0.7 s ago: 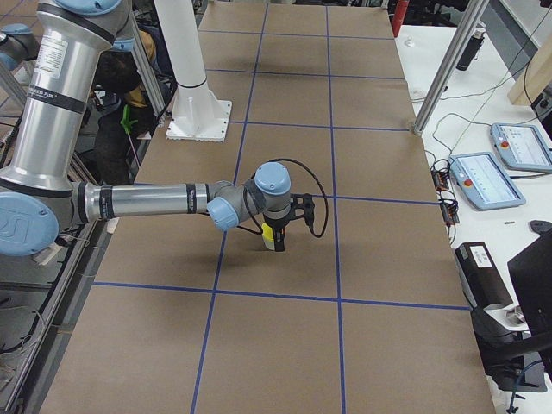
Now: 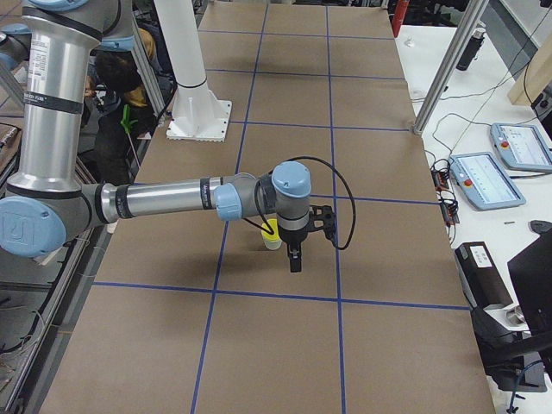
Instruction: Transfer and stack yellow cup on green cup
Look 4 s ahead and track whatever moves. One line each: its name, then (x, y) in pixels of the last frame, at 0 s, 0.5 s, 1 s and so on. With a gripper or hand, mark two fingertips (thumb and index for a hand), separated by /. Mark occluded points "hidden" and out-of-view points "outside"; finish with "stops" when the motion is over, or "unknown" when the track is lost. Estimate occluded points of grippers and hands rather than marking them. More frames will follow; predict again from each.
human hand on the left: outside outside outside (93, 87)/(90, 93) (103, 90)/(100, 96) (112, 93)/(109, 100) (120, 100)/(116, 108) (127, 108)/(123, 117) (132, 112)/(127, 122)
human hand on the right: outside outside outside outside outside (125, 93)/(124, 100) (129, 98)/(129, 106) (134, 102)/(135, 112) (136, 105)/(138, 116)
robot's right gripper: (293, 242)/(295, 269) (296, 248)/(297, 277) (293, 251)/(293, 280) (292, 252)/(292, 281) (292, 253)/(292, 282) (292, 255)/(291, 284) stops

